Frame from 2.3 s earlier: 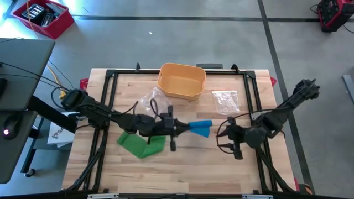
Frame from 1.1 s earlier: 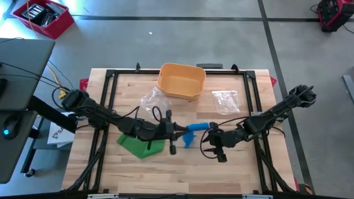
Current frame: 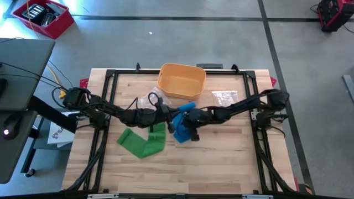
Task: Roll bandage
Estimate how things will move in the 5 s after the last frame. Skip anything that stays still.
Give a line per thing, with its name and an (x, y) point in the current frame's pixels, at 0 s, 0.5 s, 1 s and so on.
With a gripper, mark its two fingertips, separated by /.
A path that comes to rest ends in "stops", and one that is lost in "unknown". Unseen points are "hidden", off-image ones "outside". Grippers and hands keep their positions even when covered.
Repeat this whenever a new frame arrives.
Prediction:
blue elastic bandage: (183, 122) (182, 122) (182, 122) (184, 125) (184, 128) (184, 127) (185, 126) (183, 123) (180, 120) (185, 132) (193, 135)
robot's left gripper: (182, 110)/(182, 110) (179, 108)/(179, 108) (173, 105)/(173, 105) (164, 104)/(164, 104) (169, 107)/(169, 107) (177, 111)/(177, 111) (177, 111)/(177, 111) (176, 109)/(176, 109) (160, 96)/(160, 96) (159, 105)/(159, 105) (166, 112)/(166, 112)
robot's right gripper: (182, 131)/(181, 125) (182, 130)/(182, 128) (189, 137)/(189, 137) (202, 149)/(202, 149) (201, 150)/(201, 150) (199, 136)/(199, 134) (204, 148)/(201, 142) (201, 142)/(199, 139) (202, 151)/(202, 151) (221, 182)/(221, 182) (219, 164)/(219, 164)

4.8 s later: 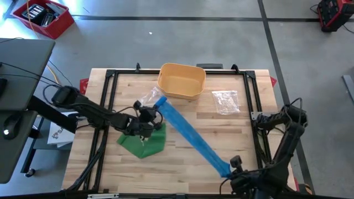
blue elastic bandage: (192, 137) (194, 133) (197, 128) (198, 129) (198, 133) (195, 137) (191, 153) (193, 152) (196, 146) (200, 140) (198, 142)
robot's left gripper: (159, 106)/(159, 106) (171, 120)/(171, 121) (177, 127)/(177, 127) (178, 140)/(178, 140) (182, 153)/(182, 153) (189, 173)/(189, 173) (189, 178)/(189, 178) (185, 180)/(185, 180) (195, 160)/(195, 160) (197, 138)/(197, 138) (207, 156)/(207, 156)
robot's right gripper: (226, 175)/(226, 175) (218, 137)/(218, 137) (222, 112)/(222, 112) (221, 134)/(221, 134) (211, 114)/(211, 114) (191, 99)/(191, 99) (194, 126)/(193, 125) (203, 134)/(201, 127) (223, 158)/(220, 152) (222, 165)/(219, 160) (236, 164)/(233, 158)

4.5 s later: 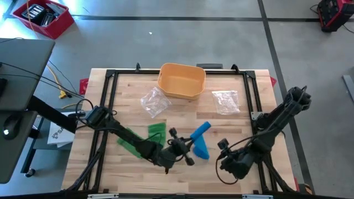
blue elastic bandage: (200, 140) (198, 142) (195, 144) (193, 146) (191, 144) (193, 148) (198, 146) (202, 143) (196, 153) (190, 162) (188, 169)
robot's left gripper: (197, 138)/(197, 138) (207, 156)/(207, 156) (195, 142)/(195, 142) (188, 142)/(188, 142) (187, 142)/(187, 142) (184, 142)/(184, 142) (181, 146)/(182, 146) (186, 157)/(186, 158) (191, 172)/(191, 172) (185, 179)/(185, 179) (185, 177)/(185, 177)
robot's right gripper: (222, 165)/(219, 160) (236, 164)/(233, 158) (228, 165)/(225, 160) (207, 170)/(204, 165) (199, 162)/(197, 158) (208, 164)/(207, 164) (223, 163)/(223, 163) (217, 123)/(217, 123) (195, 131)/(195, 131) (189, 140)/(189, 139) (200, 132)/(200, 125)

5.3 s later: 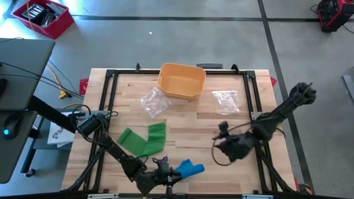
blue elastic bandage: (190, 169) (190, 169) (191, 168) (192, 168) (192, 168) (192, 168) (192, 168) (193, 167) (199, 169) (205, 172) (209, 175)
robot's left gripper: (186, 176)/(186, 176) (187, 176)/(187, 176) (187, 174)/(187, 174) (187, 174)/(187, 174) (187, 174)/(187, 174) (187, 174)/(188, 174) (187, 174)/(187, 174) (182, 166)/(184, 172) (176, 168)/(178, 174) (188, 165)/(189, 172) (196, 171)/(197, 178)
robot's right gripper: (214, 145)/(212, 139) (215, 171)/(213, 164) (206, 176)/(205, 169) (204, 174)/(203, 167) (206, 175)/(205, 167) (203, 174)/(202, 166) (200, 172)/(199, 166) (200, 170)/(200, 169) (209, 172)/(208, 171) (217, 168)/(217, 168) (226, 177)/(226, 177)

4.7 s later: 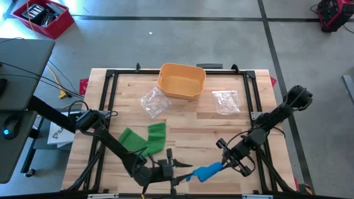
blue elastic bandage: (206, 172) (211, 177) (216, 182) (216, 182) (216, 182) (214, 181) (214, 180) (213, 180) (213, 180) (213, 180) (208, 173)
robot's left gripper: (193, 167)/(194, 174) (200, 179)/(201, 186) (205, 188)/(205, 196) (204, 185)/(205, 193) (204, 183)/(205, 191) (208, 182)/(209, 191) (206, 175)/(209, 186) (206, 176)/(209, 187) (208, 173)/(211, 184) (210, 171)/(213, 181) (206, 171)/(206, 173)
robot's right gripper: (219, 171)/(219, 171) (228, 178)/(228, 178) (229, 177)/(229, 177) (228, 177)/(228, 177) (228, 177)/(228, 177) (225, 176)/(225, 176) (225, 176)/(225, 176) (225, 176)/(225, 176) (225, 175)/(225, 175) (223, 175)/(223, 174) (218, 171)/(217, 170)

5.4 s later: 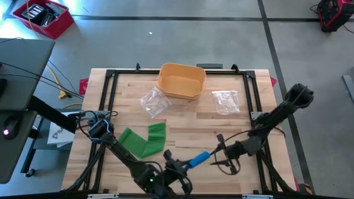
blue elastic bandage: (199, 160) (198, 153) (197, 146) (195, 140) (193, 142) (191, 143) (191, 142) (190, 144) (195, 148) stops
robot's left gripper: (193, 160)/(193, 161) (180, 146)/(180, 147) (200, 152)/(200, 153) (189, 135)/(190, 135) (187, 139)/(187, 140) (183, 138)/(184, 139) (183, 138)/(184, 139) (182, 138)/(182, 138) (178, 133)/(179, 134) (179, 134)/(179, 134) (178, 134)/(181, 135)
robot's right gripper: (210, 165)/(207, 158) (215, 171)/(212, 165) (228, 183)/(223, 177) (213, 171)/(209, 165) (200, 150)/(199, 144) (211, 166)/(208, 160) (200, 147)/(199, 141) (201, 149)/(201, 149) (219, 175)/(219, 175) (219, 182)/(219, 182) (210, 181)/(210, 181)

